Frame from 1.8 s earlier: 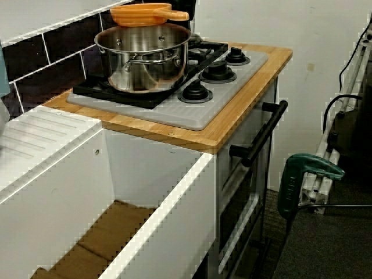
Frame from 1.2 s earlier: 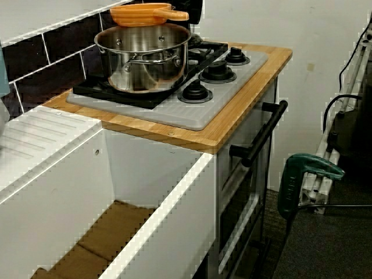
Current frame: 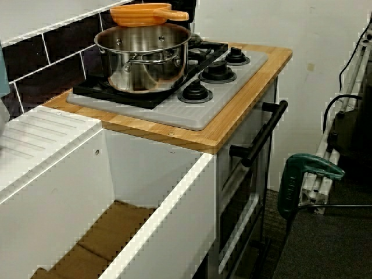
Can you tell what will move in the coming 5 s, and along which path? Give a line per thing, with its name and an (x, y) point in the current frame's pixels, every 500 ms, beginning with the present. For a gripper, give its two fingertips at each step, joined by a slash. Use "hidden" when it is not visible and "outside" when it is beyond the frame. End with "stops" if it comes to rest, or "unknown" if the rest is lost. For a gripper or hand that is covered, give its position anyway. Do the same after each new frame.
glass lid with yellow knob: (177, 39) (180, 38) (184, 37) (187, 37) hidden hidden hidden hidden hidden hidden hidden
black robot gripper: (161, 26)/(188, 24) (168, 28)/(189, 26) (176, 30)/(191, 28) (182, 31)/(192, 30) outside outside outside outside outside outside outside

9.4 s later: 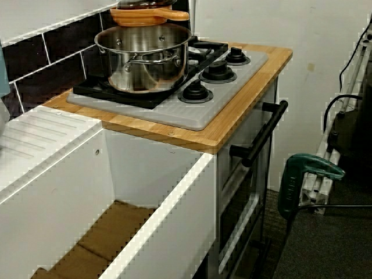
black robot gripper: outside outside outside outside outside (163, 10)/(183, 7) (163, 16)/(185, 12) (163, 23)/(188, 18) (166, 29)/(189, 24) (171, 31)/(186, 29) (172, 28)/(187, 25)

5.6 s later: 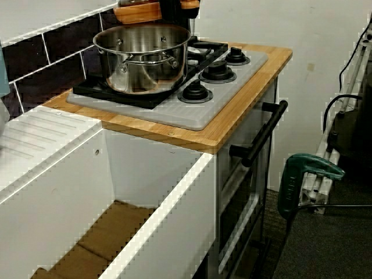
glass lid with yellow knob: (146, 0) hidden hidden hidden hidden (174, 2) (174, 11) (173, 20) (174, 26) (175, 28) (177, 30)
orange pan: (150, 11) (156, 6) (162, 4) (168, 7) (174, 10) (178, 14) (178, 22) (178, 30) (178, 36) (180, 37) (181, 41)
black robot gripper: (173, 21)/(189, 19) (179, 17)/(195, 13) (185, 15)/(200, 11) (190, 19)/(205, 15) (195, 23)/(209, 19) (199, 27)/(212, 24) (198, 34)/(211, 31) (198, 41)/(210, 38) (198, 45)/(210, 42) (199, 47)/(211, 43) (199, 47)/(216, 41)

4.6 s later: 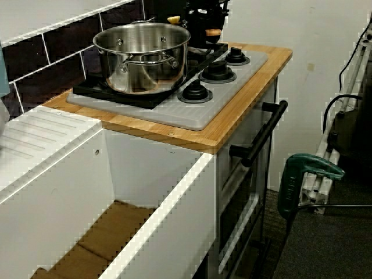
glass lid with yellow knob: (175, 28) (178, 30) (180, 31) (180, 31) (180, 31) (180, 31) (180, 31) (180, 31) (180, 31) (181, 27) (181, 23)
orange pan: (180, 38) (182, 41) (183, 44) stops
black robot gripper: (199, 47)/(212, 43) (199, 47)/(217, 40) (194, 41)/(216, 34) (182, 27)/(206, 22) (170, 13)/(196, 10) (168, 15)/(194, 11) (169, 19)/(193, 15) (170, 22)/(191, 20) (171, 26)/(189, 24) (173, 22)/(189, 20) (175, 18)/(188, 16)

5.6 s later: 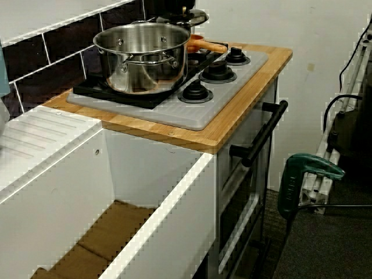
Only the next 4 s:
glass lid with yellow knob: (183, 18) (174, 9) (164, 0) (155, 0) (151, 3) (147, 6) (144, 9) (144, 15) (144, 18)
black robot gripper: (177, 14)/(188, 12) outside outside outside outside outside (142, 3)/(152, 1) (142, 9)/(154, 7) (142, 12)/(155, 10)

